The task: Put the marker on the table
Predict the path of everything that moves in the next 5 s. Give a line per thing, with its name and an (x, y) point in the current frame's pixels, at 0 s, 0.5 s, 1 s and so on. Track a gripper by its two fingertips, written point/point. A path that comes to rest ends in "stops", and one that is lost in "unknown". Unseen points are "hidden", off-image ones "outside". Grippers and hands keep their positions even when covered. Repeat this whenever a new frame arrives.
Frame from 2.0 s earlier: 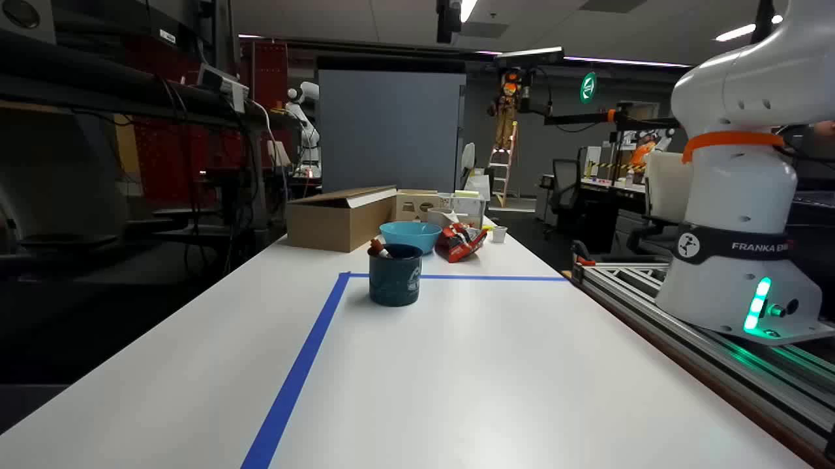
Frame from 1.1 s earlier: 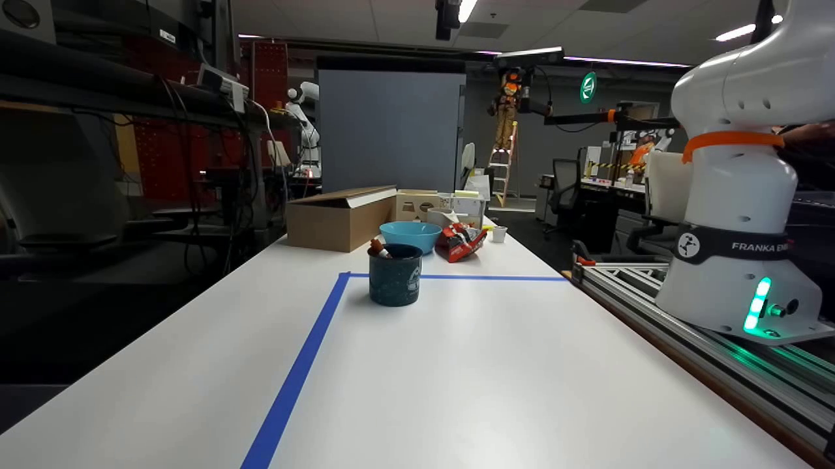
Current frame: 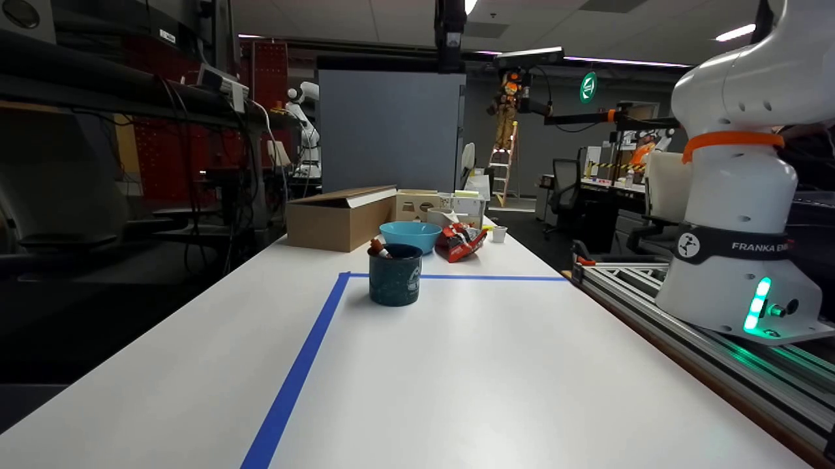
gripper: (444, 74)/(451, 70) (438, 118)/(438, 123) (434, 155)/(428, 167) (430, 178)/(420, 193) (429, 193)/(416, 209) (431, 207)/(416, 223) (428, 214)/(412, 229) (414, 208)/(397, 223) (400, 214)/(382, 230) (390, 230)/(376, 245) (389, 238)/(375, 255)

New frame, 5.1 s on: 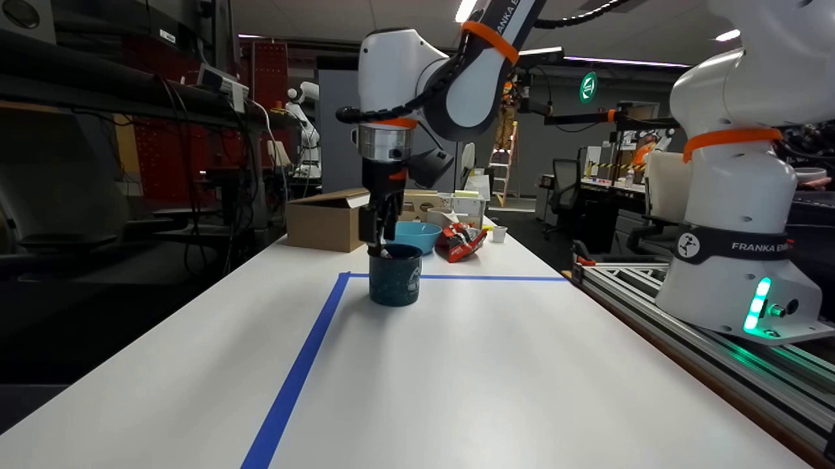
gripper: (388, 239)/(375, 255) (388, 242)/(374, 259) (385, 237)/(371, 254) (387, 224)/(372, 240) (401, 226)/(387, 242) (407, 229)/(393, 245) (409, 229)/(395, 244) (406, 230)/(393, 245) (393, 228)/(381, 242) (383, 231)/(371, 246) (376, 237)/(370, 245)

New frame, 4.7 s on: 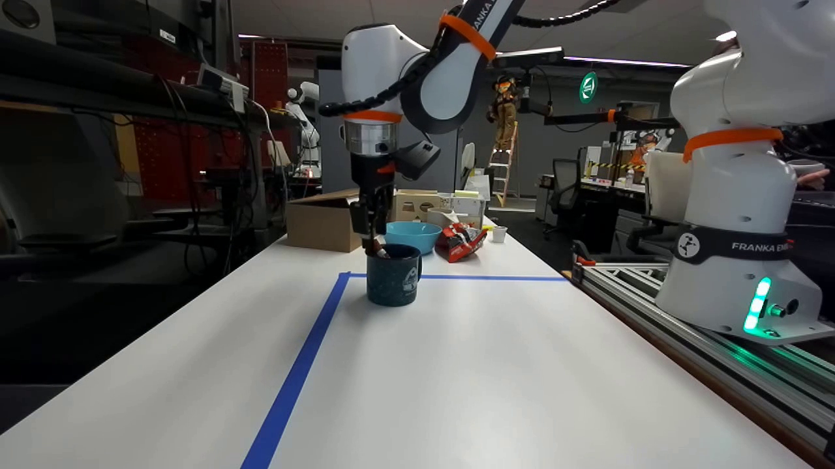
brown-capped Expo marker: (390, 268) (390, 266) (390, 264) (398, 233) (406, 195) (402, 185) (385, 210) (368, 235) (359, 268) (359, 294) (361, 305)
gripper: (381, 233)/(369, 247) (374, 239)/(370, 244) (373, 237)/(370, 241) (386, 203)/(382, 206) (400, 151)/(397, 154) (397, 135)/(395, 139) (376, 149)/(375, 154) (349, 192)/(350, 198) (340, 234)/(343, 241) (336, 267)/(340, 274) (329, 288)/(333, 295)

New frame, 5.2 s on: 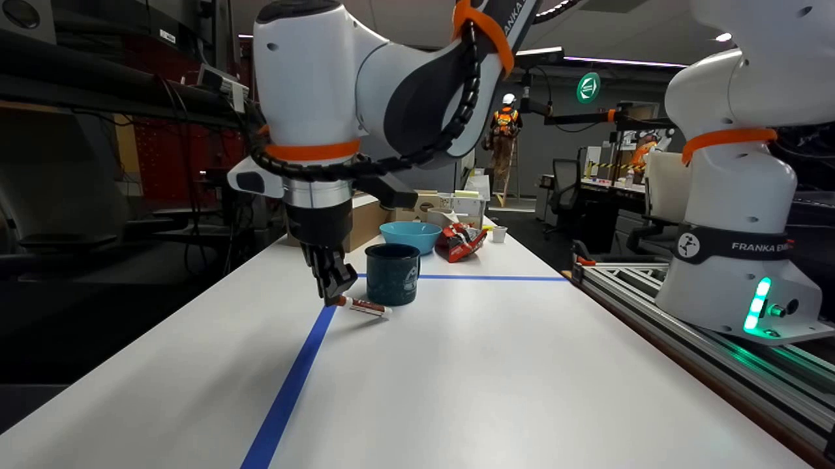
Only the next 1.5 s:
gripper: (326, 294)/(331, 300) (319, 307)/(323, 313) (301, 283)/(313, 304) (317, 209)/(324, 249)

